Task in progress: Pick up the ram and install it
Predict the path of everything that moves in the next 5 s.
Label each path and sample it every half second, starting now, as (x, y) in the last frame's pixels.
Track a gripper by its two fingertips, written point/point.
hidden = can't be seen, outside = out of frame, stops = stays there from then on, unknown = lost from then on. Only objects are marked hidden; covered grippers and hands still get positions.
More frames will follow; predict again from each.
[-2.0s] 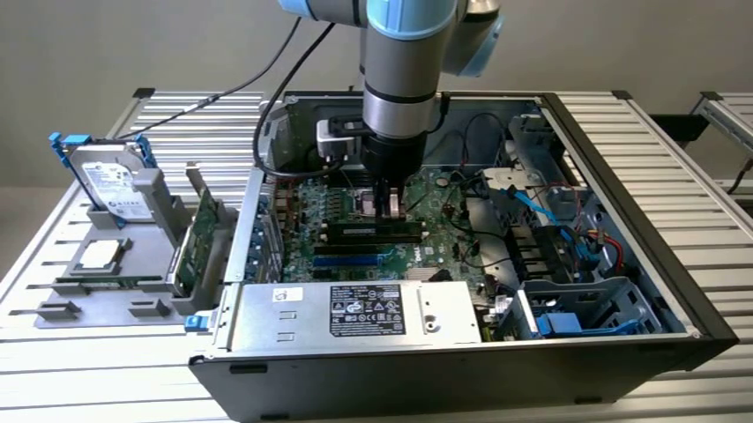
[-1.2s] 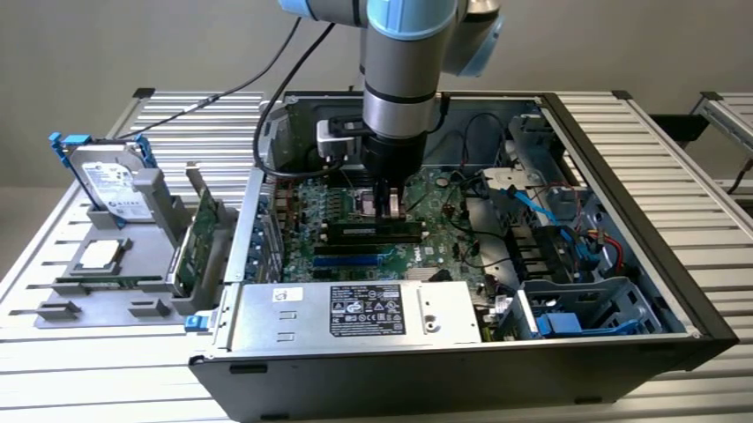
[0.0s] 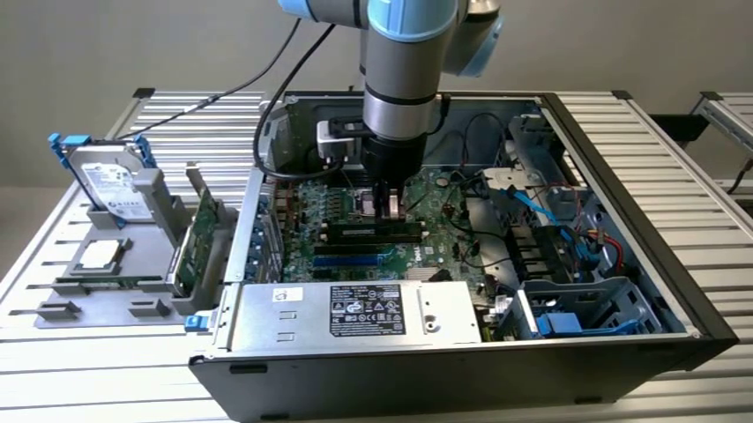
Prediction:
gripper: (381, 229)/(381, 231) (381, 229)/(381, 231) (380, 228)/(381, 233) (379, 222)/(382, 239) (379, 218)/(383, 236) (380, 211)/(383, 229) (380, 210)/(383, 229) (380, 210)/(383, 229) (380, 210)/(383, 229) (380, 212)/(383, 227) (381, 217)/(382, 223)

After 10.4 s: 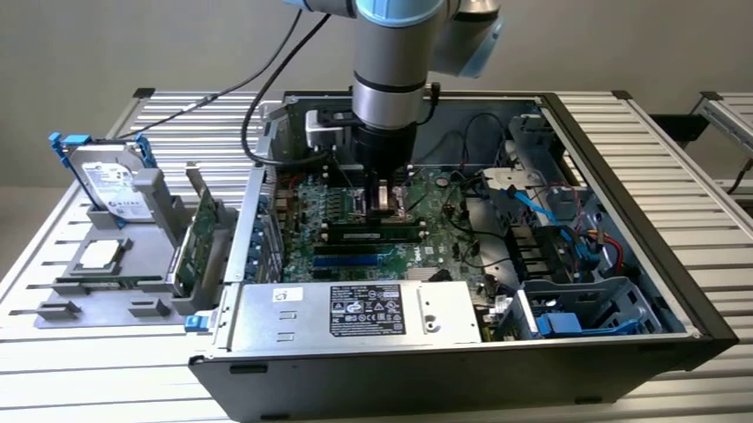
gripper: (372, 223)/(372, 224) (372, 215)/(372, 215) (372, 209)/(372, 209) (370, 210)/(370, 210) (365, 213)/(365, 213) (360, 217)/(360, 217) (357, 221)/(357, 221) (354, 224)/(354, 224) (353, 226)/(353, 226) stops

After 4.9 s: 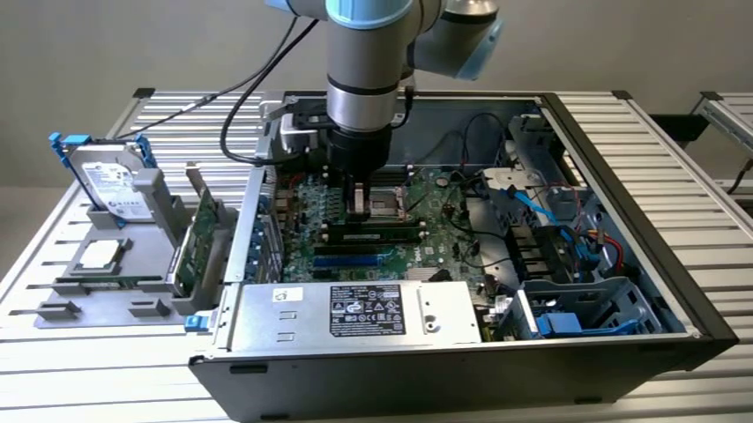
gripper: (352, 229)/(352, 230) (352, 228)/(352, 229) (351, 221)/(351, 221) (351, 212)/(351, 212) (356, 203)/(356, 203) (365, 199)/(365, 199) (373, 199)/(373, 199) (382, 199)/(382, 200) stops

